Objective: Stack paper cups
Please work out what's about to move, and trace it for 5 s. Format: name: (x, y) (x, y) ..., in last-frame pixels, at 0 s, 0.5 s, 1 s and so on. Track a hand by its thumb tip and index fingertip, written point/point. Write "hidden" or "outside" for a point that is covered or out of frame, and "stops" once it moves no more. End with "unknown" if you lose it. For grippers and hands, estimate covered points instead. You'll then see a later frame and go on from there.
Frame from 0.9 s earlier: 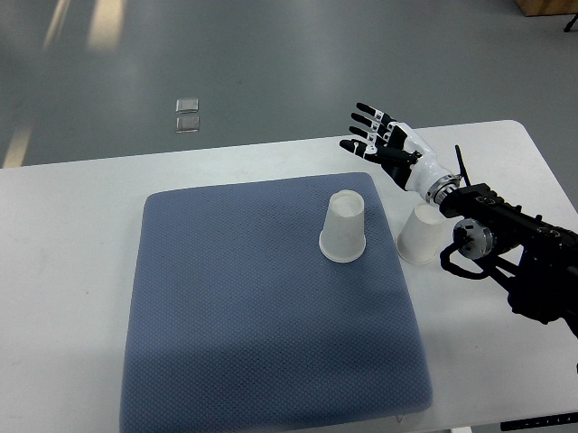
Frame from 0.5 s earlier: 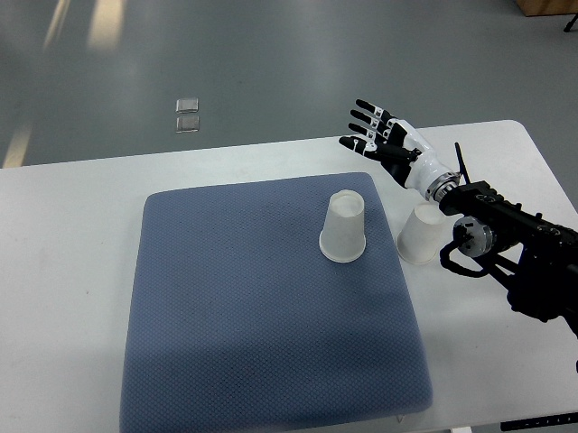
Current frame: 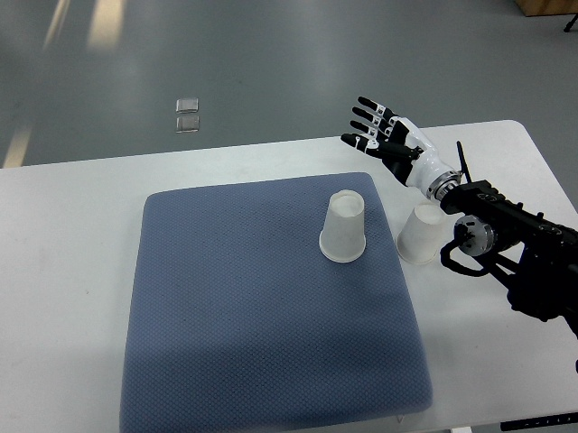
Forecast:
white paper cup: (421, 234) (421, 234) (421, 234) (421, 234) (421, 234) (421, 234) (421, 234) (421, 234) (423, 236) (417, 206) (387, 131)
five-fingered robot hand: (357, 145)/(341, 137) (362, 139)/(347, 131) (396, 149)/(382, 128) (430, 158)/(417, 126) (463, 168)/(452, 124) (455, 218)/(419, 167) (445, 236)/(401, 186) (440, 241)/(399, 201) (436, 241)/(403, 213) (426, 205)/(402, 185) (399, 130)/(372, 109)

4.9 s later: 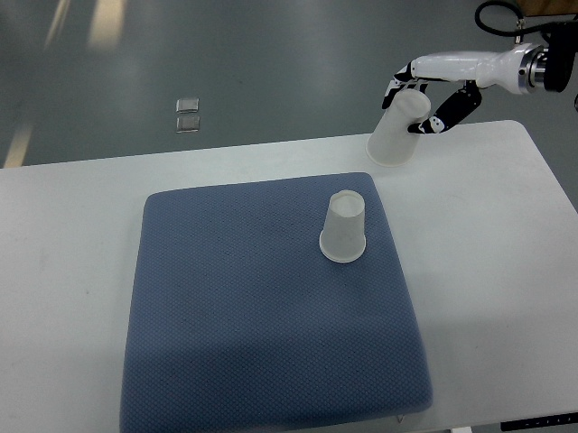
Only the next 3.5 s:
white paper cup: (397, 129) (352, 141) (353, 161) (353, 181) (346, 209) (344, 222) stops
five-fingered robot hand: (408, 129)/(383, 107) (366, 139)/(335, 119) (365, 158)/(333, 141) (364, 177)/(331, 162) (372, 193)/(310, 154) (381, 162)/(328, 105) (397, 137)/(362, 103) (413, 113)/(396, 101)

